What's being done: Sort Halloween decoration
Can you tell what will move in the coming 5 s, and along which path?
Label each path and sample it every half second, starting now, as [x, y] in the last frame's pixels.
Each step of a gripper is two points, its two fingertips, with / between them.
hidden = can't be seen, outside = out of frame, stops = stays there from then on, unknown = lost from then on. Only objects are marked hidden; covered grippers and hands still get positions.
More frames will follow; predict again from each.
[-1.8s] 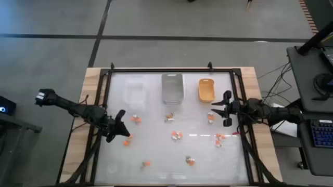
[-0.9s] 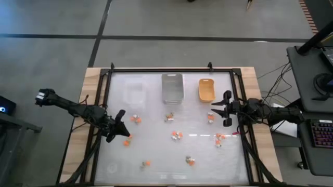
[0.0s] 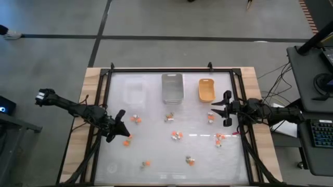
robot's left gripper: [130, 136]/[130, 136] [130, 136]/[130, 136] [114, 142]/[114, 142] [132, 106]/[132, 106] [131, 105]/[131, 105] [133, 106]/[133, 106] [132, 102]/[132, 102] stops
robot's right gripper: [209, 110]/[209, 106] [210, 110]/[210, 106] [211, 102]/[211, 100] [209, 98]/[210, 96] [202, 99]/[204, 97] [196, 102]/[197, 100] [189, 105]/[190, 103] [176, 114]/[177, 112] [172, 121]/[172, 118] [171, 122]/[171, 119] [171, 123]/[171, 119]

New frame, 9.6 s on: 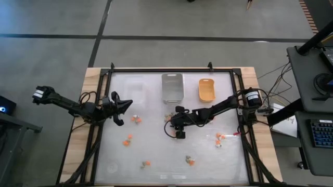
robot's left gripper: [133, 101]/[133, 101] [133, 101]/[133, 101] [133, 101]/[133, 101] [133, 101]/[133, 101] [133, 101]/[133, 101] [133, 101]/[133, 101] [130, 102]/[130, 102] [121, 97]/[121, 97] [117, 95]/[117, 95] stops
robot's right gripper: [170, 125]/[170, 123] [170, 124]/[170, 124] [170, 123]/[170, 123] [167, 108]/[167, 108] [169, 114]/[169, 114] [175, 122]/[175, 122] [170, 124]/[172, 122] [167, 125]/[171, 121] [167, 125]/[170, 122] stops

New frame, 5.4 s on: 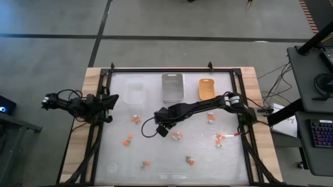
robot's left gripper: [119, 96]/[119, 96] [120, 97]/[120, 97] [120, 97]/[120, 97] [125, 100]/[125, 100] [128, 101]/[128, 101] [133, 105]/[133, 105] [147, 113]/[147, 113] [146, 129]/[146, 129] [130, 135]/[130, 135] [128, 136]/[128, 136] [130, 132]/[132, 136]
robot's right gripper: [167, 124]/[167, 124] [167, 102]/[167, 102] [173, 83]/[173, 83] [170, 81]/[170, 80] [169, 82]/[170, 78] [169, 93]/[169, 89] [177, 110]/[177, 106] [183, 119]/[183, 115] [181, 119]/[181, 115] [181, 119]/[181, 115] [181, 122]/[180, 118]

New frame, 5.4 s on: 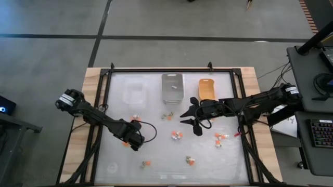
robot's left gripper: [130, 133]/[133, 137] [129, 134]/[133, 138] [130, 134]/[133, 138] [131, 134]/[133, 137] [132, 134]/[134, 136] [133, 134]/[134, 136] [135, 134]/[136, 136] [142, 118]/[143, 120] [135, 85]/[136, 87] [131, 82]/[133, 84] [130, 82]/[133, 84]

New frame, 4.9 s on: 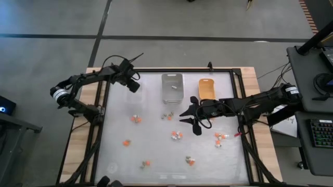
robot's left gripper: [131, 83]/[132, 84] [130, 82]/[134, 85] [138, 79]/[141, 83] [148, 95]/[149, 101] [150, 102]/[150, 108] [151, 101]/[151, 108] stops
robot's right gripper: [180, 120]/[180, 117] [180, 120]/[180, 116] [180, 118]/[181, 115] [187, 126]/[189, 124] [197, 135]/[199, 133] [214, 137]/[217, 136] [214, 137]/[217, 135] [215, 136]/[218, 134] [214, 134]/[215, 134] [214, 134]/[214, 134] [208, 131]/[208, 131]

